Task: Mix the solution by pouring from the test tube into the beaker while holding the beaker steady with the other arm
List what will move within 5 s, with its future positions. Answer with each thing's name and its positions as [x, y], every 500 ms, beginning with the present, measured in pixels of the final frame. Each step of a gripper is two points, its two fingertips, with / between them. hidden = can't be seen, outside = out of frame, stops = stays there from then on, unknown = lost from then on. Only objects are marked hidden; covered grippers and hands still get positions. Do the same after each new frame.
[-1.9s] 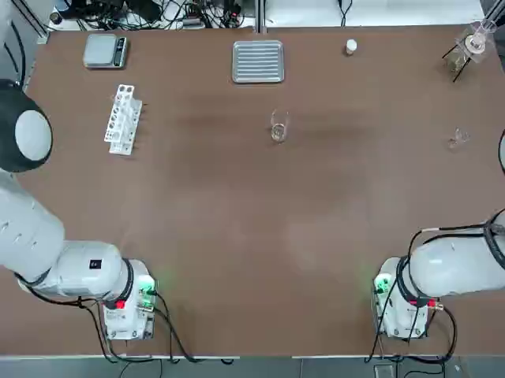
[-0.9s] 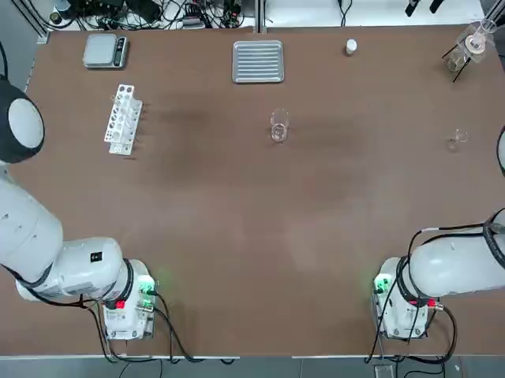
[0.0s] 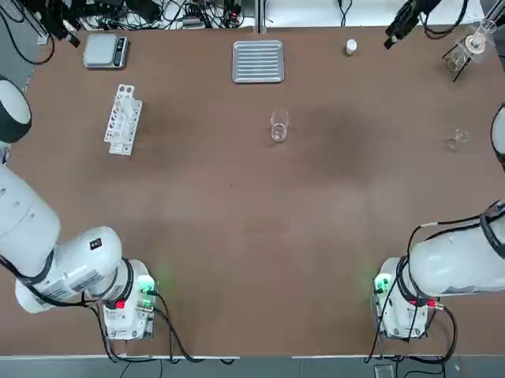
clear glass test tube: [118, 108] [118, 108] [118, 108] [118, 108] [118, 108] [118, 108] [118, 108] [118, 108] [118, 108] [118, 105] [117, 98]
left gripper: [78, 45]/[81, 28] [85, 83]/[93, 62] [93, 103]/[100, 80] [110, 107]/[115, 86] [119, 109]/[123, 92] [124, 110]/[127, 97] [123, 109]/[125, 98] [123, 108]/[125, 99] [123, 107]/[125, 100] [120, 101]/[122, 95] [117, 94]/[119, 88]
right gripper: [387, 33]/[387, 47] [368, 49]/[370, 66] [341, 72]/[343, 90] [321, 88]/[323, 108] [309, 100]/[311, 119] [299, 110]/[301, 130] [293, 119]/[296, 139] [291, 117]/[293, 137] [289, 114]/[290, 135] [288, 117]/[288, 138] [287, 120]/[286, 140]

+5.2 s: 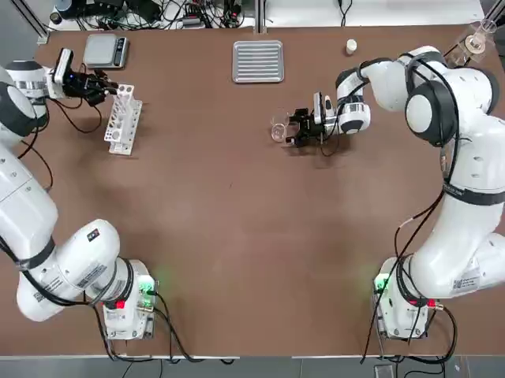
clear glass test tube: [116, 94] [115, 89] [120, 85] [145, 78] [177, 84] [210, 89] [236, 95] [249, 100] [252, 103] [254, 108] [256, 109]
left gripper: [116, 92]/[118, 86] [115, 85]/[116, 79] [120, 81]/[123, 74] [146, 74]/[150, 67] [180, 79]/[183, 73] [214, 84]/[217, 78] [242, 91]/[245, 85] [258, 100]/[261, 93] [262, 106]/[263, 100] [265, 110]/[266, 104] [265, 114]/[267, 107]

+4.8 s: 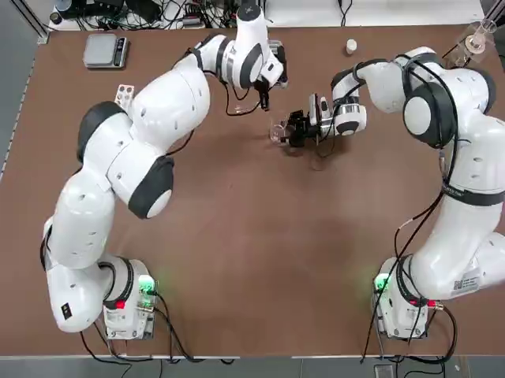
clear glass test tube: [255, 108] [258, 112] [260, 112] [263, 115] [263, 114] [263, 115] [264, 115] [264, 113] [253, 99] [228, 81] [198, 65]
left gripper: [265, 111]/[267, 105] [266, 117]/[267, 111] [267, 119]/[268, 113] [267, 123]/[270, 117] [267, 122]/[269, 117] [267, 123]/[270, 117] [267, 123]/[270, 118] [267, 122]/[270, 116] [258, 105]/[260, 100] [235, 85]/[238, 79] [207, 67]/[210, 60]

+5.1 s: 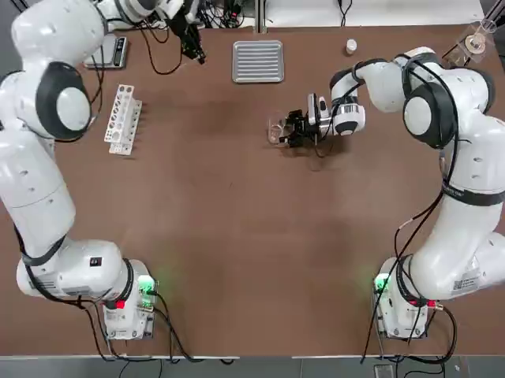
clear glass test tube: [193, 62] [159, 69] [125, 76] [115, 82] [111, 87] [113, 94] [112, 97] [111, 100] [110, 101] [112, 102] [115, 104]
left gripper: [201, 63]/[204, 57] [165, 68]/[168, 61] [128, 72]/[131, 65] [117, 78]/[119, 71] [112, 85]/[113, 77] [114, 92]/[116, 84] [113, 95]/[115, 87] [111, 97]/[113, 89] [111, 98]/[112, 90] [113, 99]/[114, 92] [116, 101]/[118, 94]
right gripper: [282, 125]/[279, 139] [283, 121]/[281, 138] [285, 117]/[282, 137] [290, 114]/[288, 134] [296, 111]/[295, 131] [313, 97]/[314, 118] [326, 79]/[324, 99] [330, 63]/[328, 72] [335, 46]/[340, 42] [351, 36]/[368, 37] [383, 29]/[403, 30]

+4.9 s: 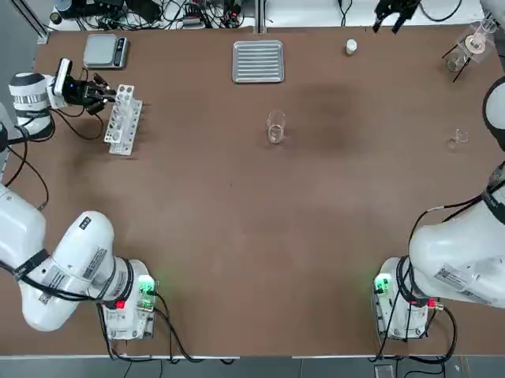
left gripper: [115, 100]/[117, 93] [119, 103]/[121, 96] [121, 106]/[122, 98] [123, 107]/[125, 101] [121, 110]/[124, 96] [109, 105]/[114, 79] [81, 76]/[89, 47] [94, 44]/[99, 17] [106, 24]/[111, 3] [107, 12]/[111, 0] outside
right gripper: [375, 31]/[395, 32] [414, 21]/[437, 19] [440, 18]/[465, 15] [449, 6]/[476, 1] [446, 7]/[473, 0] [441, 12]/[470, 3] [431, 17]/[459, 7] [420, 18]/[448, 9] [419, 16]/[448, 8] stops

